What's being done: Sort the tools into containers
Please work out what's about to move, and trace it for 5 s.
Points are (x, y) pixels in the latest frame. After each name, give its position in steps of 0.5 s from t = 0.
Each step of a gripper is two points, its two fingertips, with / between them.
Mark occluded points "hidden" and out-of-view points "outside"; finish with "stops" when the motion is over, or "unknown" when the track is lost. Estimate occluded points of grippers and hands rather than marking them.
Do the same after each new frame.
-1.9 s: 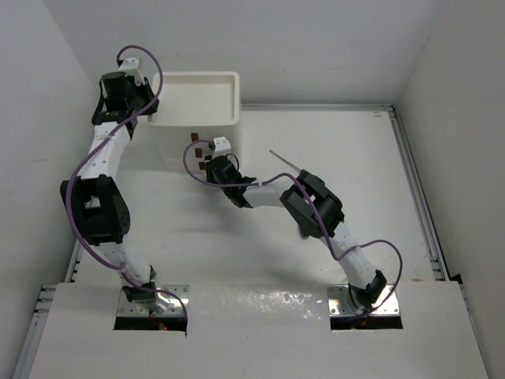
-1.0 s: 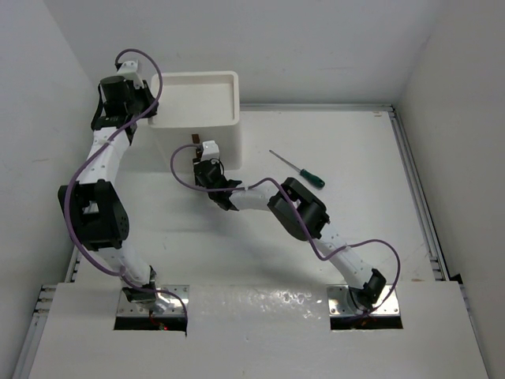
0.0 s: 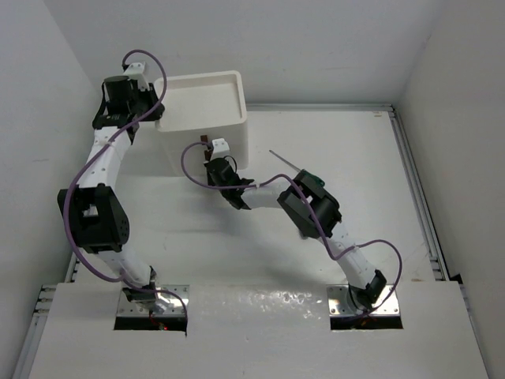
white three-drawer cabinet: (204, 122) (215, 124) (219, 126) stops
white drawer with brown handle: (211, 163) (222, 167) (228, 177) (230, 183) (228, 187) stops
long green-handled screwdriver: (300, 171) (300, 171) (300, 171) (300, 171) (300, 171) (302, 169) (306, 165) (305, 163) (278, 153) hidden hidden
robot's left gripper: (159, 109)/(163, 109) (166, 115)/(177, 115) (173, 114)/(180, 113) stops
robot's right gripper: (212, 166)/(212, 166) (226, 168)/(226, 168) (234, 179)/(234, 179) (232, 209)/(241, 202) (272, 179)/(290, 171) (316, 166)/(336, 163) (317, 180)/(326, 177) (325, 171)/(331, 169) (273, 136)/(279, 131) (278, 160)/(283, 154) (279, 143)/(285, 138)

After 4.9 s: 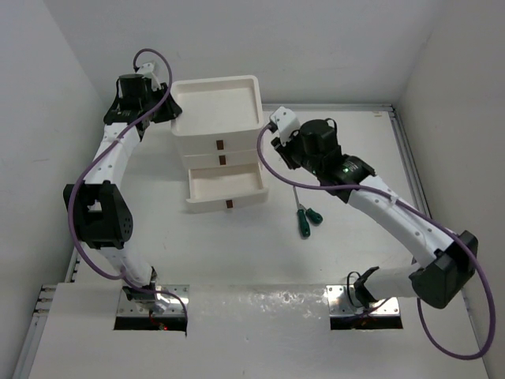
long green-handled screwdriver: hidden (219, 156) (210, 167) (211, 168) (222, 172) (227, 182) stops
robot's right gripper: (281, 147)/(286, 142) (223, 149)/(228, 142) (210, 163)/(214, 157) (221, 153)/(225, 147) (230, 164)/(234, 160) (258, 175)/(279, 160) (303, 202)/(317, 197) (310, 214)/(318, 211) (317, 217)/(323, 215) (278, 167)/(284, 163) (233, 172)/(237, 160)

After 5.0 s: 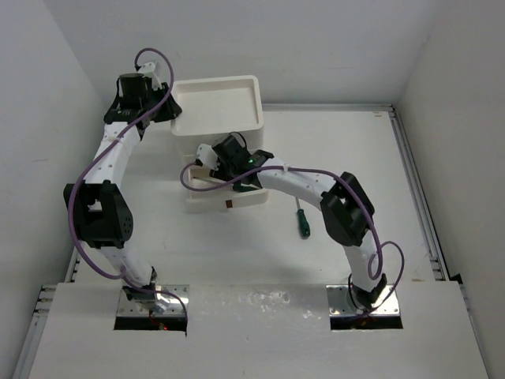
white drawer with brown handle: (226, 188) (226, 188) (226, 188) (226, 188) (226, 188) (226, 188) (226, 188) (225, 187) (224, 186) (223, 179) (223, 170)
medium green-handled screwdriver: (301, 215) (301, 215) (301, 215) (304, 183) (237, 162) (222, 173) (226, 179) (225, 178) (224, 177) (223, 176) hidden
robot's right gripper: (233, 172)/(237, 160) (254, 175)/(268, 161) (303, 234)/(311, 232) (309, 215)/(314, 214) (246, 164)/(250, 159) (247, 181)/(248, 176) (249, 175)/(251, 159) (256, 165)/(269, 160) (224, 207)/(237, 203) (222, 185)/(226, 185) (223, 167)/(228, 167)

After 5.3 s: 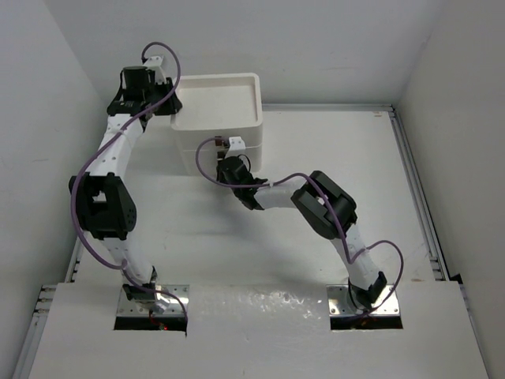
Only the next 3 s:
white three-drawer cabinet: (218, 123) (201, 122) (182, 122) (169, 121) stops
white drawer with brown handle: (223, 166) (208, 165) (191, 164) (179, 163) stops
robot's left gripper: (173, 106)/(178, 105) (153, 103)/(157, 103) (123, 107)/(126, 106) (123, 102)/(126, 101) (124, 98)/(129, 96) (85, 81)/(116, 78) (73, 215)/(103, 206)
robot's right gripper: (220, 166)/(226, 165) (247, 182)/(262, 175) (291, 184)/(307, 180) (305, 183)/(323, 180) (306, 185)/(325, 181) (306, 186)/(333, 179) (327, 196)/(356, 200)

